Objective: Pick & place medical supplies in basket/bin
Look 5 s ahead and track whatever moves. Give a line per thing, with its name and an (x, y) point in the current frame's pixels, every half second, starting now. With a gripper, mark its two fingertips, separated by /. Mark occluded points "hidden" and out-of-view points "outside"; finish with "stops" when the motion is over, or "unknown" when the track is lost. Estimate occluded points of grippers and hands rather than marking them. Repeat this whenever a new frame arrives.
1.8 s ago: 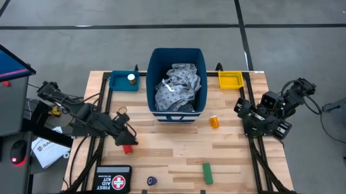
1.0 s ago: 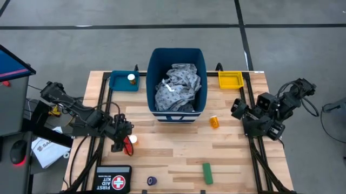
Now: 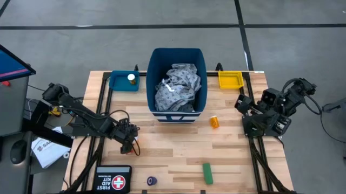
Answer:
orange pill bottle with white cap: (134, 141) (134, 141) (134, 140) (133, 132) (130, 105) (126, 82) (122, 74) (122, 73) (123, 75) stops
robot's left gripper: (133, 132)/(133, 144) (133, 134)/(134, 144) (133, 136)/(134, 142) (133, 128)/(136, 134) (124, 105)/(129, 108) (121, 78)/(126, 81) (117, 70)/(123, 71) (117, 72)/(123, 71) (118, 72)/(124, 70) (120, 77)/(125, 74) (119, 77)/(124, 73)
robot's right gripper: (252, 117)/(238, 108) (251, 117)/(238, 108) (251, 117)/(237, 109) (251, 117)/(237, 109) (252, 113)/(239, 105) (255, 109)/(242, 101) (255, 110)/(241, 102) (255, 111)/(241, 103) stops

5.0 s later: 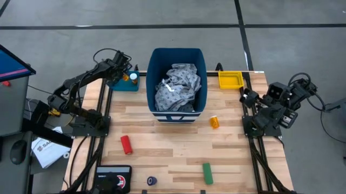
orange pill bottle with white cap: (124, 76) (124, 76) (125, 77) (128, 79) (131, 80) (132, 81) (133, 82) hidden hidden (134, 84) hidden
robot's left gripper: (119, 77)/(124, 73) (118, 77)/(122, 72) (120, 75)/(124, 71) (122, 78)/(127, 75) (125, 78)/(130, 76) (127, 80)/(133, 78) (129, 82)/(134, 80) (129, 83)/(136, 81) (129, 83)/(137, 81) (129, 78)/(137, 76) (141, 89)/(144, 89)
robot's right gripper: (258, 111)/(244, 102) (257, 111)/(243, 103) (258, 111)/(244, 102) (267, 106)/(252, 98) stops

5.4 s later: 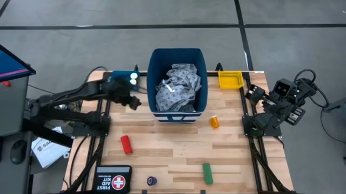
orange pill bottle with white cap: (214, 122) (214, 122) (214, 122) hidden hidden hidden hidden hidden hidden (203, 145) (190, 151)
robot's left gripper: (139, 103)/(141, 104) (141, 102)/(139, 105) (139, 102)/(136, 108) (138, 100)/(132, 108) (137, 98)/(130, 106) (136, 96)/(130, 103) (137, 96)/(131, 103) (137, 96)/(130, 104) (136, 101)/(128, 109) (142, 113)/(134, 122) (158, 125)/(150, 135)
robot's right gripper: (266, 108)/(251, 100) (234, 103)/(228, 98) (214, 121)/(221, 120) (214, 123)/(223, 121) (214, 126)/(222, 124) (211, 125)/(219, 124) (210, 125)/(218, 123) (212, 124)/(218, 121) (209, 135)/(215, 133) (202, 153)/(204, 153) (192, 162)/(189, 164)

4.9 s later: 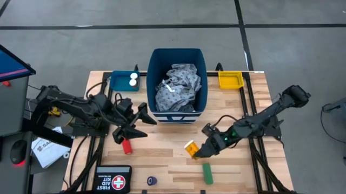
orange pill bottle with white cap: (193, 150) (180, 157) (175, 158) (173, 156) (171, 156) (169, 155) (168, 154) (167, 153) (166, 153) (166, 154) (163, 151)
robot's left gripper: (156, 124)/(148, 135) (161, 133)/(151, 144) (166, 142)/(152, 155) (170, 137)/(157, 151) (170, 141)/(156, 153) (173, 139)/(160, 151) (171, 144)/(156, 155) (171, 145)/(156, 156) (169, 147)/(157, 155) (167, 148)/(158, 155) (167, 149)/(156, 156)
robot's right gripper: (193, 157)/(192, 158) (181, 170)/(179, 172) (176, 166)/(174, 168) (174, 163)/(173, 166) (173, 161)/(172, 164) (169, 165)/(168, 168) (168, 162)/(166, 164) (166, 160)/(165, 162) (166, 159)/(164, 162) stops

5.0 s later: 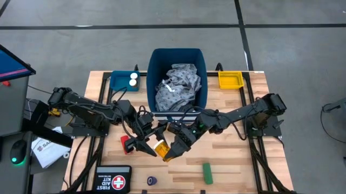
orange pill bottle with white cap: (163, 151) (164, 152) (164, 152) (164, 152) (163, 152) (159, 138) (151, 116) (143, 93) (144, 65) (129, 57) (119, 56)
robot's left gripper: (167, 149)/(156, 156) (167, 149)/(157, 156) (167, 149)/(157, 156) (166, 150)/(157, 156) (166, 150)/(157, 156) (159, 149)/(150, 155) (144, 132)/(134, 139) (145, 90)/(139, 98) (144, 59)/(145, 66) (125, 46)/(130, 50) (118, 57)/(124, 60)
robot's right gripper: (165, 157)/(163, 159) (165, 158)/(163, 161) (165, 158)/(163, 161) (165, 159)/(164, 161) (166, 159)/(164, 161) (172, 163)/(168, 166) (176, 172)/(173, 175) (179, 176)/(178, 177) (192, 179)/(194, 176) (200, 163)/(203, 159) (201, 151)/(204, 148)

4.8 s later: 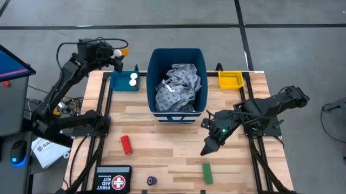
orange pill bottle with white cap: (121, 53) (117, 60) (117, 61) hidden (120, 71) (122, 76) (123, 77) (123, 77) (122, 77) stops
robot's left gripper: (118, 52)/(124, 56) (117, 61)/(123, 63) (118, 64)/(124, 66) (120, 66)/(126, 67) (119, 69)/(125, 70) (119, 74)/(125, 73) (120, 78)/(125, 75) (120, 79)/(124, 74) (120, 77)/(123, 72) (118, 81)/(121, 75) (121, 85)/(123, 79)
robot's right gripper: (201, 154)/(204, 151) (201, 152)/(203, 148) (200, 151)/(202, 148) (199, 151)/(201, 147) (197, 151)/(199, 148) (198, 153)/(200, 149) (203, 147)/(203, 144) (207, 139)/(207, 135) (210, 131)/(211, 128) (213, 125)/(213, 122) (215, 124)/(216, 121)

